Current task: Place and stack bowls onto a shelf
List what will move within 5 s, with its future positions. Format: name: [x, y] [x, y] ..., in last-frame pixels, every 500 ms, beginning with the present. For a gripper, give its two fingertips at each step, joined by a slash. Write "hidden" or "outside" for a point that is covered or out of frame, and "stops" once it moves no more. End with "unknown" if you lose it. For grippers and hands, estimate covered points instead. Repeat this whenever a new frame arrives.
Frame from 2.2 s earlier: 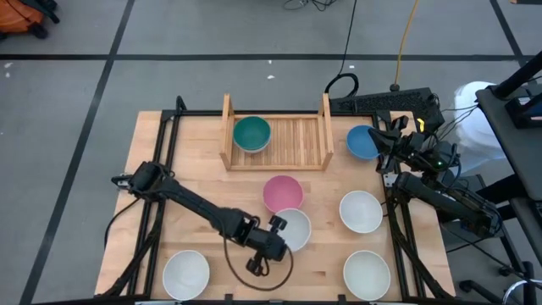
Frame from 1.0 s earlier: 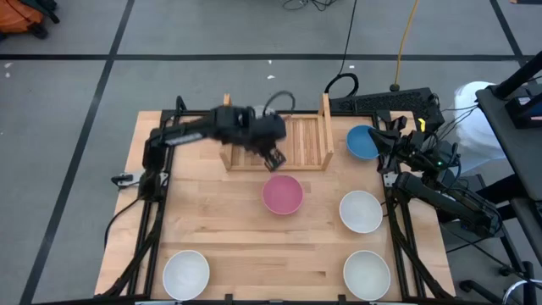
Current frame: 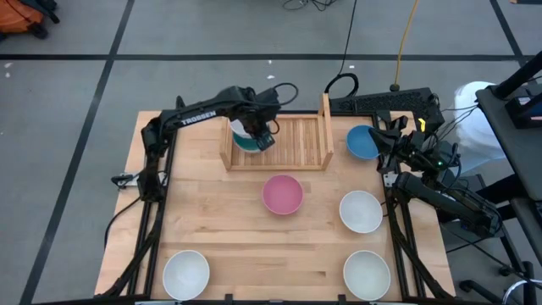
white bowl: [248, 123] [249, 131] [250, 135] [249, 133] stops
robot's left gripper: [260, 133]/[260, 133] [260, 141]/[260, 141] [261, 141]/[262, 143] [260, 137]/[262, 140] [263, 133]/[265, 136] [267, 134]/[268, 135] [263, 136]/[263, 136] [263, 144]/[263, 144] [265, 133]/[265, 133] [262, 133]/[262, 133] [261, 136]/[261, 136]

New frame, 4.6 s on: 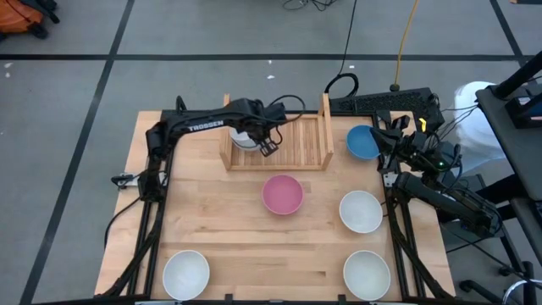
robot's left gripper: [261, 134]/[261, 134] [260, 134]/[260, 134] [260, 134]/[260, 134] [257, 139]/[257, 139] [263, 132]/[263, 132] [253, 127]/[253, 127] [252, 132]/[252, 132] [252, 130]/[252, 130] [253, 129]/[253, 129] [252, 121]/[252, 121] [255, 128]/[255, 128]

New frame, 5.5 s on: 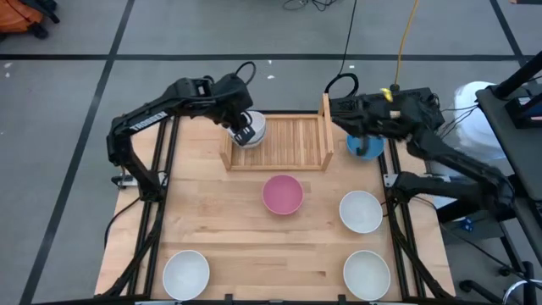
robot's left gripper: [248, 125]/[248, 125] [230, 124]/[230, 124] [216, 115]/[216, 115] [208, 115]/[208, 115] stops
robot's right gripper: [332, 117]/[332, 117] [289, 113]/[289, 113] [257, 120]/[257, 120] [251, 130]/[251, 130] [251, 135]/[251, 135] [250, 130]/[250, 130] [252, 129]/[252, 128] [255, 133]/[255, 129] [260, 130]/[260, 127] [259, 133]/[260, 131] [261, 120]/[261, 118]

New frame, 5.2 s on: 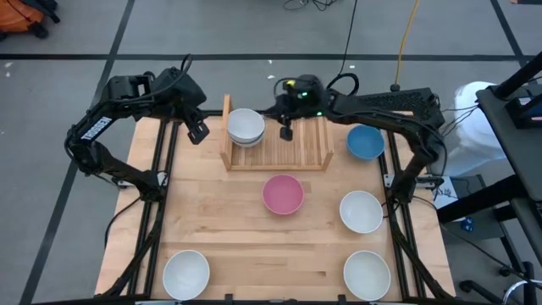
robot's right gripper: [265, 113]/[265, 110] [297, 111]/[297, 108] [345, 118]/[346, 115] [363, 138]/[365, 137] [357, 152]/[358, 151] [352, 152]/[354, 151] [352, 153]/[353, 152] [345, 152]/[347, 151] [352, 145]/[354, 144] [355, 146]/[357, 145] [355, 151]/[356, 149]

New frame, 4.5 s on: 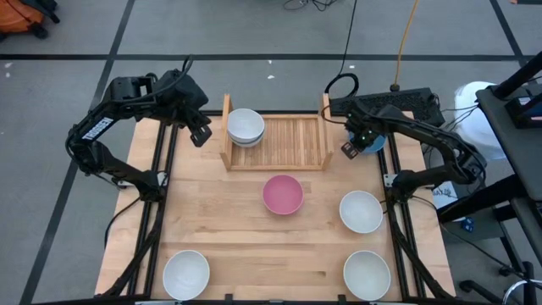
blue bowl: [367, 136] [368, 137] [365, 131] [365, 129] [368, 115] [371, 102] [345, 83] [308, 93] [290, 117] [296, 123] [302, 130]
robot's right gripper: [355, 146]/[357, 145] [355, 151]/[356, 149] [359, 144]/[360, 143] [357, 142]/[358, 140] [358, 139]/[358, 139] [365, 123]/[365, 123] [341, 98]/[341, 98] [304, 116]/[304, 116] [295, 137]/[295, 137] [299, 141]/[299, 141] [301, 144]/[301, 144]

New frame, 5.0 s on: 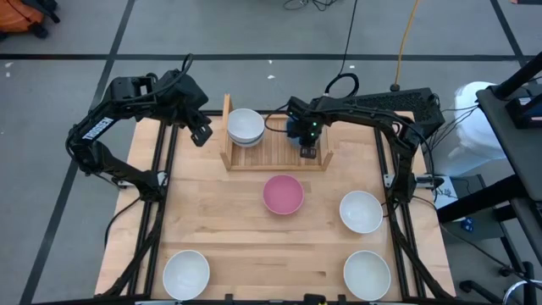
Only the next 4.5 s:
white bowl: [361, 212] [361, 212] [361, 212] [361, 212] [361, 212] [361, 212] [361, 212] [359, 208] [351, 202] [315, 162]
robot's right gripper: [301, 144]/[301, 144] [299, 141]/[300, 137] [301, 134]/[302, 127] [337, 151]/[337, 144] [367, 179]/[366, 173] [361, 192]/[360, 186] [352, 193]/[352, 187] [350, 192]/[350, 191] [346, 185]/[346, 185] [315, 141]/[315, 141]

